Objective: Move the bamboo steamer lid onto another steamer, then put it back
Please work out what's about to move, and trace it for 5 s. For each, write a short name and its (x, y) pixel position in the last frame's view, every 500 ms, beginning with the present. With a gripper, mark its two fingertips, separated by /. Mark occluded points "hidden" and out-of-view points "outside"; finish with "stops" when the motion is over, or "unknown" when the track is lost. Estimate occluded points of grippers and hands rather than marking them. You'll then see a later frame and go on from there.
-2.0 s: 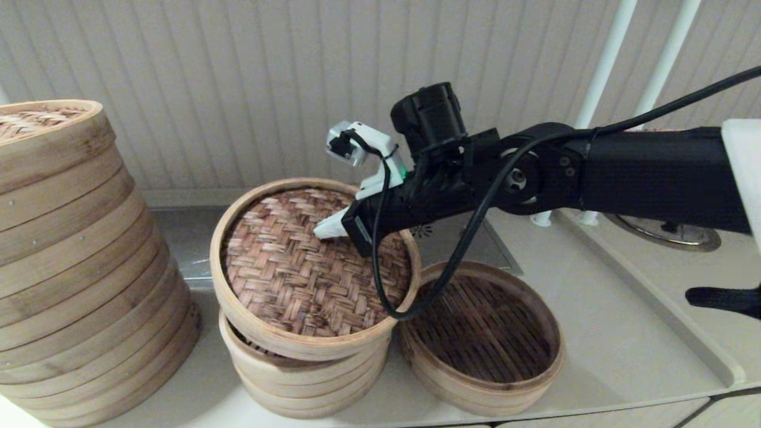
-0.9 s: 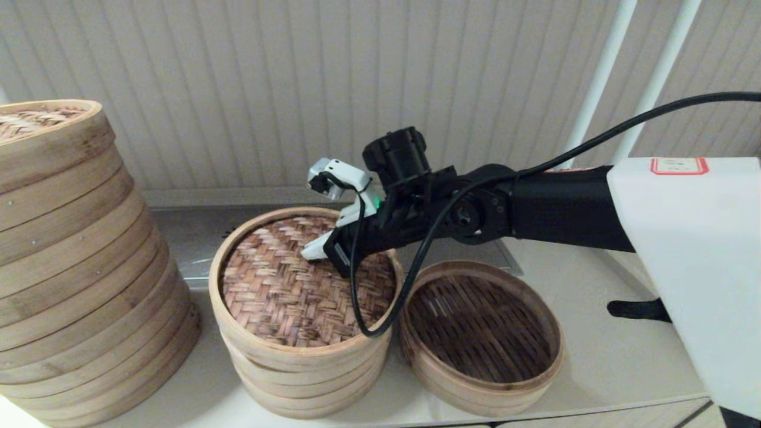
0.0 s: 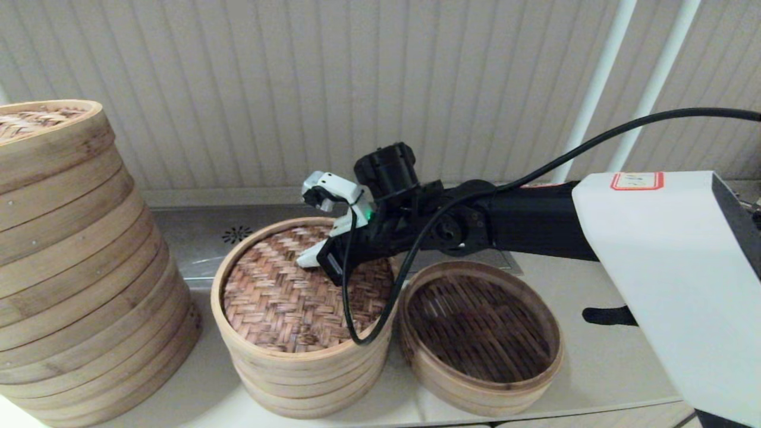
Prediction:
robot's right gripper: (299, 259)/(300, 257) (296, 261)/(298, 259) (289, 259)/(300, 244) (284, 255)/(311, 224) (304, 202)/(342, 175) (387, 185)/(408, 175) (458, 224)/(459, 224) (430, 254)/(431, 254) (404, 264)/(406, 264) (393, 255)/(395, 255) (387, 242)/(388, 242)

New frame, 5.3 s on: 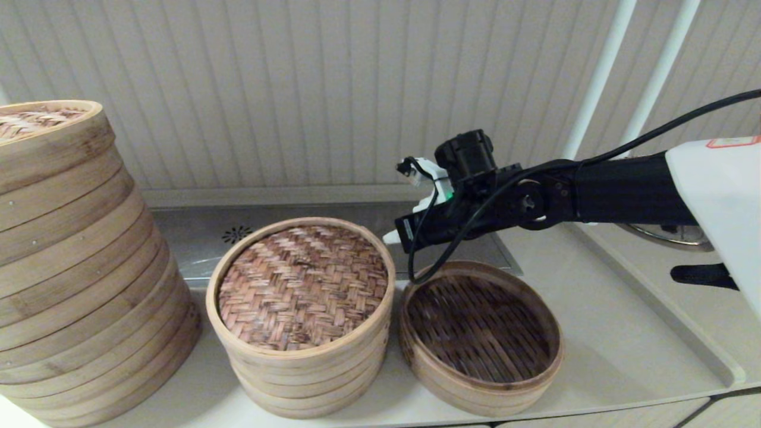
robot's right gripper: (384, 238)/(385, 238) (397, 243)/(398, 242) (412, 264)/(413, 263) (409, 286)/(411, 286) (393, 272)/(395, 271) (387, 262)/(388, 261) (387, 250)/(388, 249) (405, 250)/(406, 249) (382, 279)/(383, 278) (368, 317)/(369, 316) (365, 329)/(367, 328)

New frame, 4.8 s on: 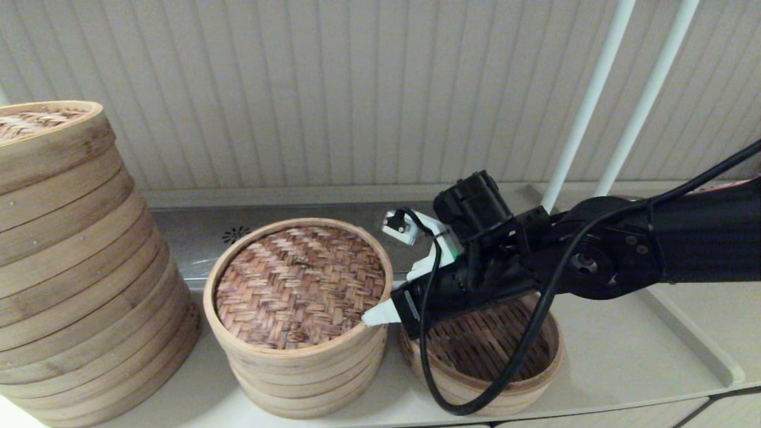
robot's right gripper: (368, 330)/(369, 329) (364, 316)/(365, 315) (376, 284)/(377, 283) (478, 207)/(480, 207) (626, 239)/(628, 239) (730, 388)/(732, 387) outside outside outside outside outside

